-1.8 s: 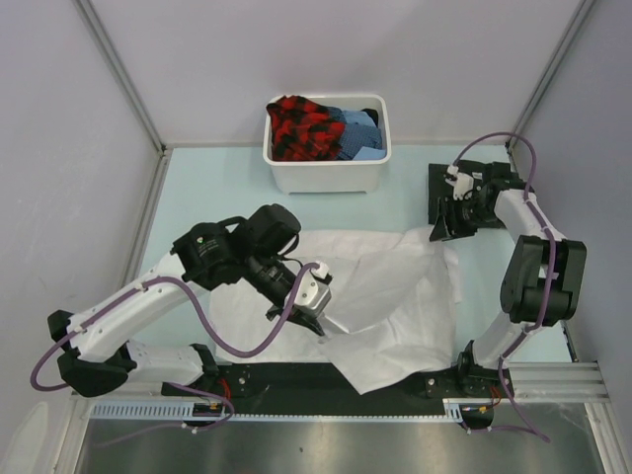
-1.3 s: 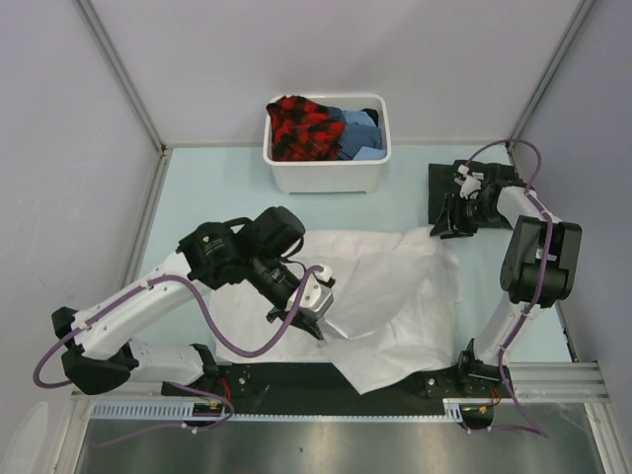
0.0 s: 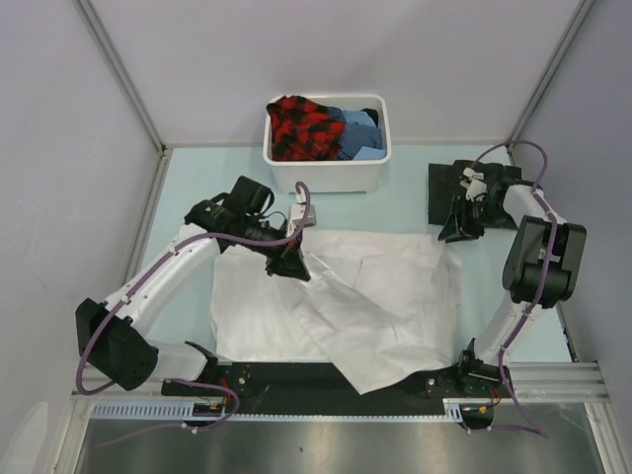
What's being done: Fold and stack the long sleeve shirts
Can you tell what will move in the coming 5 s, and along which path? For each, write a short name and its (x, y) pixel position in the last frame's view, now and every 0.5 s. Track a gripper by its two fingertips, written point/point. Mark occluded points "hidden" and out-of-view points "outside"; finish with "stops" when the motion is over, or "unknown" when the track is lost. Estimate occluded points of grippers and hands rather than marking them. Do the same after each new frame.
robot's left gripper: (310, 277)/(310, 277) (271, 252)/(271, 252) (256, 266)/(259, 266) (225, 217)/(234, 224) (228, 235)/(238, 242) (213, 221)/(224, 232) (224, 245)/(234, 253) (231, 257)/(231, 257) (227, 253)/(227, 253) stops
robot's right gripper: (438, 239)/(445, 241) (409, 250)/(415, 249) (418, 242)/(424, 241) (428, 216)/(438, 209) (416, 231)/(425, 223) (422, 230)/(431, 222) (416, 250)/(424, 243) (425, 262)/(425, 261) (436, 255)/(436, 255) (421, 256)/(430, 247) (421, 269)/(421, 269)

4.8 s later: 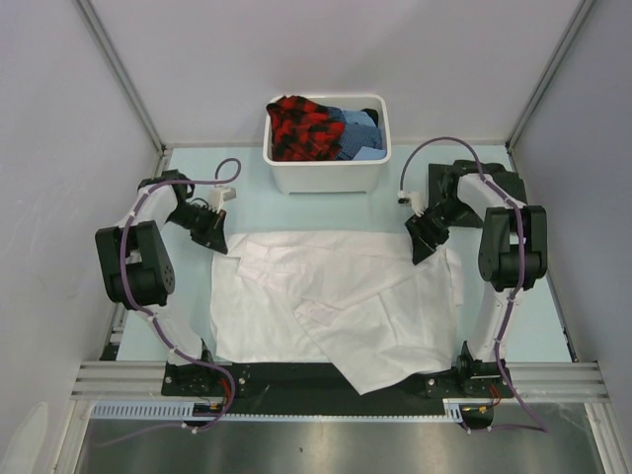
white long sleeve shirt: (342, 304) (342, 304) (342, 305) (342, 305) (341, 303) (335, 287) (331, 274) stops
robot's left gripper: (227, 252)/(227, 252) (227, 255)/(227, 255) (221, 264)/(228, 267) (223, 232)/(233, 238) (232, 245)/(232, 245) (226, 212)/(226, 212) (212, 224)/(224, 233) (284, 276)/(295, 286) (299, 277)/(301, 278) (312, 302)/(312, 302) (322, 324)/(322, 324)
robot's right gripper: (415, 263)/(422, 255) (429, 261)/(429, 261) (425, 252)/(431, 245) (420, 227)/(430, 218) (423, 238)/(423, 238) (415, 205)/(415, 205) (413, 235)/(424, 227) (394, 275)/(404, 267) (403, 272)/(414, 264) (402, 274)/(416, 261) (379, 296)/(382, 265)

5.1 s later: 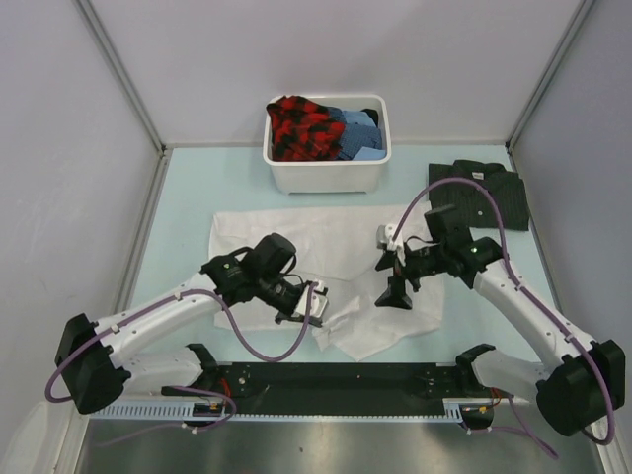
white long sleeve shirt: (332, 275) (332, 275) (330, 272) (329, 269) (329, 262) (335, 248) (340, 233) (339, 228) (336, 232) (333, 236) (331, 240)
robot's left gripper: (322, 326)/(322, 326) (328, 317)/(326, 323) (237, 317)/(235, 334) (223, 328)/(221, 335) (224, 324)/(224, 324) (222, 283)/(222, 283) (224, 263)/(224, 263) (226, 254)/(226, 254) (227, 255)/(227, 255) (225, 201)/(241, 222) (294, 169)/(312, 197)
robot's right gripper: (375, 303)/(375, 270) (353, 304)/(353, 304) (378, 279)/(378, 279) (386, 236)/(386, 236) (386, 197)/(386, 197) (392, 161)/(392, 161) (379, 127)/(379, 127) (371, 119)/(371, 119) (355, 127)/(355, 127) (341, 146)/(341, 146) (326, 173)/(326, 173)

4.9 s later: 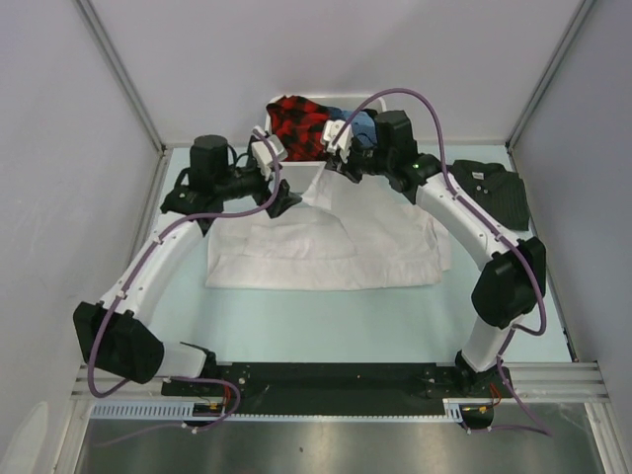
robot's left gripper: (284, 169)/(302, 197) (314, 178)/(331, 204) (326, 190)/(326, 190) (326, 187)/(326, 187) (324, 187)/(324, 187) (323, 192)/(323, 192) (328, 222)/(329, 225) (339, 253)/(340, 266) (314, 250)/(322, 260) (321, 276)/(331, 276) (326, 281)/(329, 280)
robot's right gripper: (325, 166)/(325, 166) (329, 183)/(329, 183) (336, 194)/(345, 174) (414, 238)/(426, 222) (421, 278)/(430, 272) (429, 282)/(438, 277) (396, 225)/(409, 205) (390, 228)/(400, 218) (390, 235)/(399, 231) (405, 244)/(413, 242) (410, 252)/(419, 251)

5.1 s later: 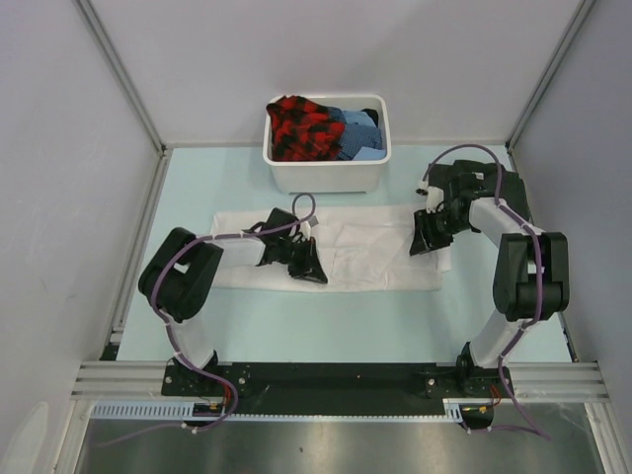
robot's left gripper: (327, 281)/(327, 281) (285, 265)/(285, 265) (241, 265)/(241, 265) (238, 237)/(238, 237) (222, 237)/(235, 244) (238, 248)/(250, 248) (243, 245)/(252, 244) (236, 234)/(247, 233) (247, 241)/(248, 241) (228, 245)/(231, 245) (218, 246)/(233, 248)
robot's right gripper: (411, 253)/(419, 252) (418, 260)/(422, 259) (420, 261)/(423, 260) (420, 262)/(423, 261) (407, 239)/(413, 238) (376, 233)/(382, 230) (360, 238)/(367, 234) (363, 238)/(368, 235) (365, 238)/(369, 235) (368, 244)/(372, 241) (382, 231)/(392, 227)

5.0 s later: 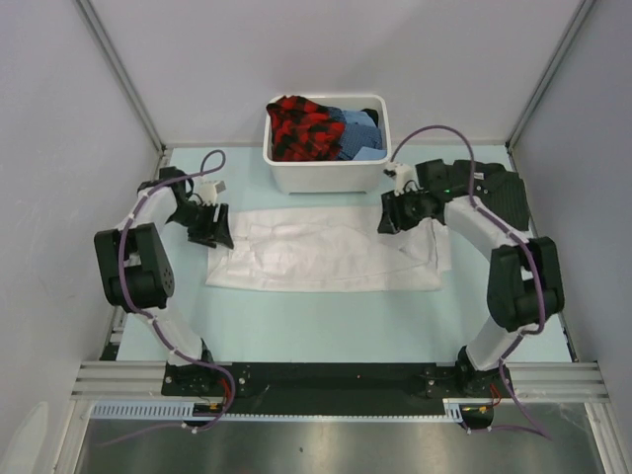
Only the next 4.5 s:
robot's left gripper: (218, 246)/(233, 247) (205, 262)/(223, 260) (199, 253)/(213, 251) (229, 274)/(235, 293) (235, 275)/(237, 297) (232, 280)/(233, 287) (232, 279)/(232, 285) (233, 280)/(233, 288) stops
robot's right gripper: (379, 231)/(389, 227) (396, 268)/(403, 265) (373, 271)/(378, 266) (398, 298)/(402, 288) (416, 281)/(423, 271) (412, 275)/(417, 266) (424, 273)/(434, 265) (445, 254)/(454, 256) (443, 252)/(449, 255) (450, 266)/(450, 266)

